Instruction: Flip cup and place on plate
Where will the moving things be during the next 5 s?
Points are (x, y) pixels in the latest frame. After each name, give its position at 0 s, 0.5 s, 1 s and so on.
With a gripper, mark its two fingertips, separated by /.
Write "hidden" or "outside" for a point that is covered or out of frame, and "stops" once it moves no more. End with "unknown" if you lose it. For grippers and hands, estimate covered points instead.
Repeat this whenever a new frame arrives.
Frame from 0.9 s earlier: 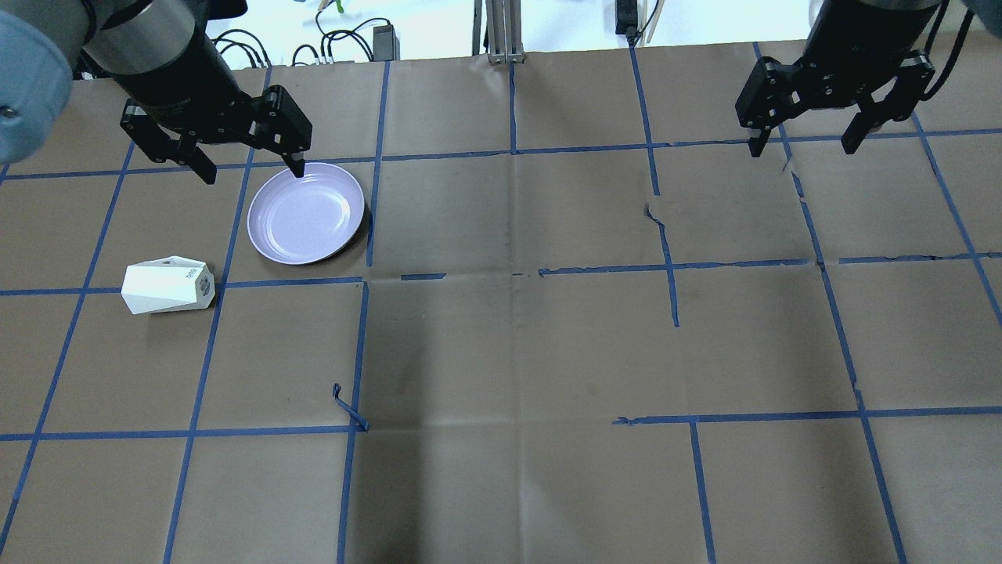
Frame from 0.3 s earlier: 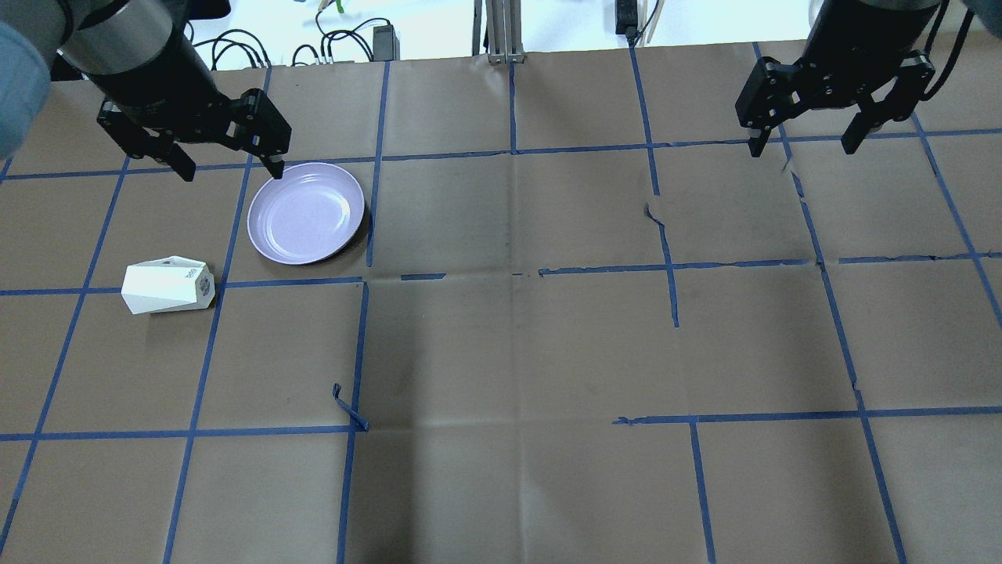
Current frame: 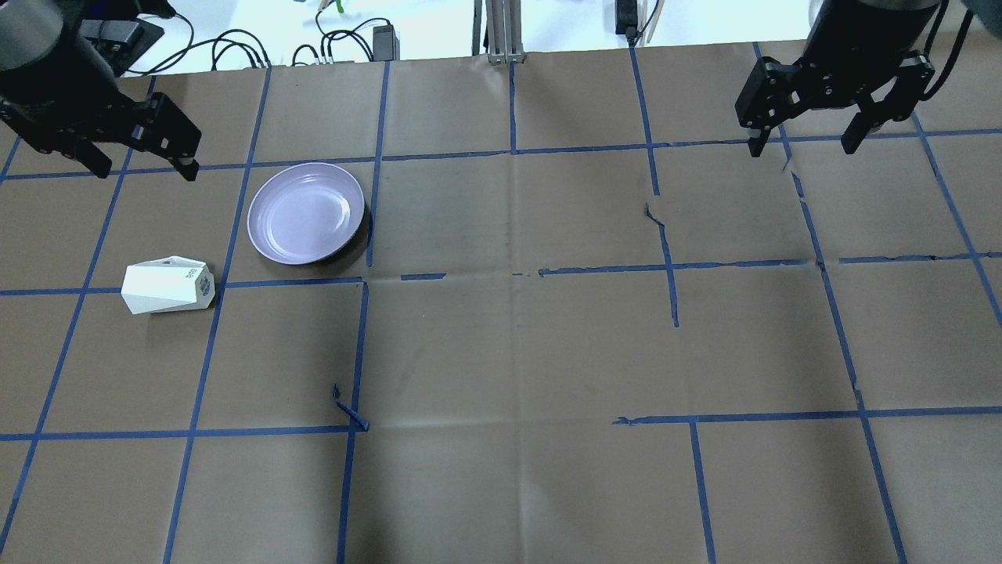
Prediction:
white faceted cup: (168, 285) (168, 285) (168, 285) (168, 285) (168, 285) (168, 285) (167, 277) (164, 243) (226, 200) (282, 200) (292, 210)
robot's left gripper: (112, 172)/(193, 175) (9, 191)/(82, 195) outside/(22, 234) (40, 263)/(68, 259) (106, 273)/(122, 266) (145, 281)/(153, 271) (146, 261)/(148, 259) (172, 210)/(173, 210) (250, 177)/(252, 177) (303, 185)/(305, 186) (311, 199)/(314, 200)

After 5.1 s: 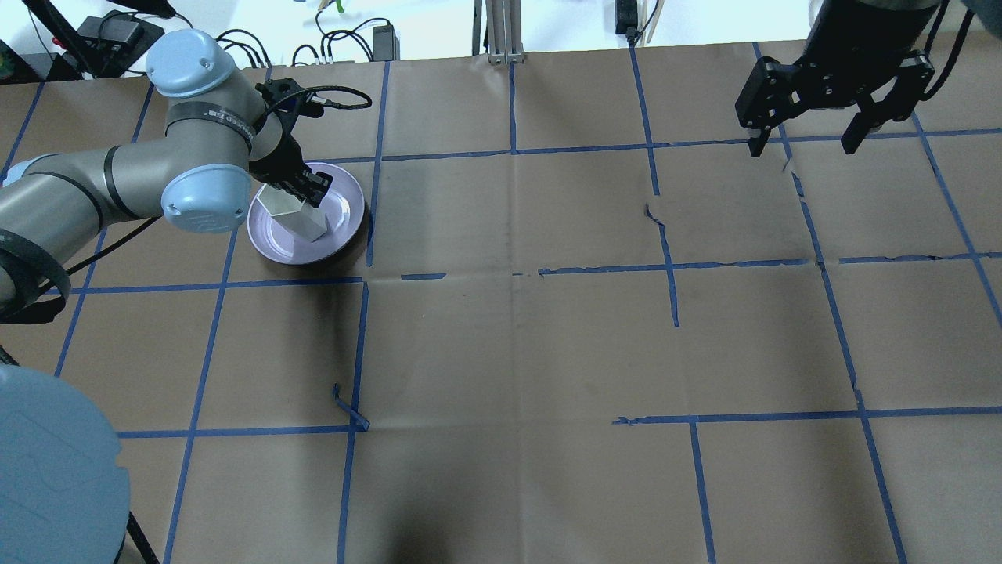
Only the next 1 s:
robot's left gripper: (310, 199)/(316, 201) (283, 180)/(328, 189) (280, 159)/(346, 163)

